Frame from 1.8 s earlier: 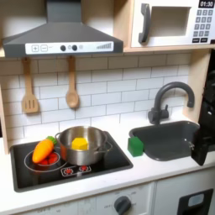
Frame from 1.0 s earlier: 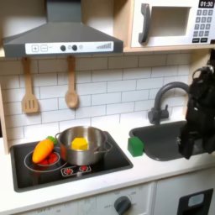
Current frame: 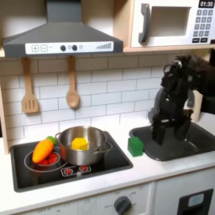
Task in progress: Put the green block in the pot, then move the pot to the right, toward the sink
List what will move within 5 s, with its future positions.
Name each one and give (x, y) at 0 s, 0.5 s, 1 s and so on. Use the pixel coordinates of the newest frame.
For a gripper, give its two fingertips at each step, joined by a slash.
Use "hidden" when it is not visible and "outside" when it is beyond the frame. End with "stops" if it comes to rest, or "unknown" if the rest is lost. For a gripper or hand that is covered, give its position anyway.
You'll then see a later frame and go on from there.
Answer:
green block: (135, 146) (135, 146) (135, 146) (135, 146) (135, 146) (135, 146) (135, 146) (135, 146) (135, 146) (137, 146) (139, 144)
gripper: (159, 141)/(176, 137) (149, 137)/(165, 133) (138, 134)/(154, 130) (132, 132)/(147, 129) (130, 132)/(145, 129) (128, 134)/(142, 131) (129, 140)/(144, 136) (130, 145)/(144, 142) (129, 150)/(143, 147) (131, 150)/(140, 148) (133, 149)/(140, 147)

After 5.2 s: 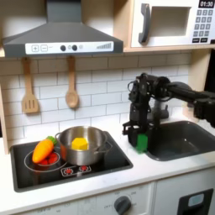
green block: (140, 141) (136, 130) (130, 119) (119, 115) (101, 117) (93, 124) (90, 148) stops
yellow block: (80, 145) (80, 145) (80, 145) (80, 145) (80, 145) (79, 145) (75, 146) stops
gripper: (133, 144)/(141, 143) (134, 128)/(141, 127) (126, 119)/(133, 117) (111, 115)/(118, 114) (93, 118)/(100, 116) (84, 122)/(92, 120) (81, 126)/(96, 123) (76, 122)/(91, 119) (74, 128)/(89, 124) (66, 131)/(80, 126) (62, 137)/(76, 132)

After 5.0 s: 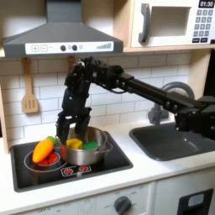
green block: (90, 148) (90, 148) (90, 148) (100, 151) (107, 152) (117, 151) (126, 149) hidden hidden hidden hidden
steel pot: (83, 145) (83, 145) (83, 145) (94, 148) (101, 148) (112, 147) (121, 145) (118, 141) (116, 139) (118, 137) (119, 134)
yellow block: (75, 146) (75, 146) (75, 146) (85, 146) (93, 146) (104, 145) (112, 142) (114, 137) hidden hidden hidden
gripper: (62, 137)/(76, 132) (64, 149)/(78, 144) (69, 153)/(78, 149) (75, 152)/(77, 151) (83, 150)/(83, 150) (95, 147)/(95, 147) (101, 142)/(102, 142) (101, 134)/(102, 134) (104, 125)/(104, 125) (108, 119)/(108, 119) (110, 115)/(110, 115)

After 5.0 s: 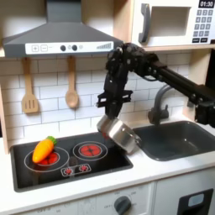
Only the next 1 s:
steel pot: (119, 134) (103, 138) (79, 155)
gripper: (110, 115)/(110, 115) (113, 104)/(113, 104) (118, 100)/(118, 100)

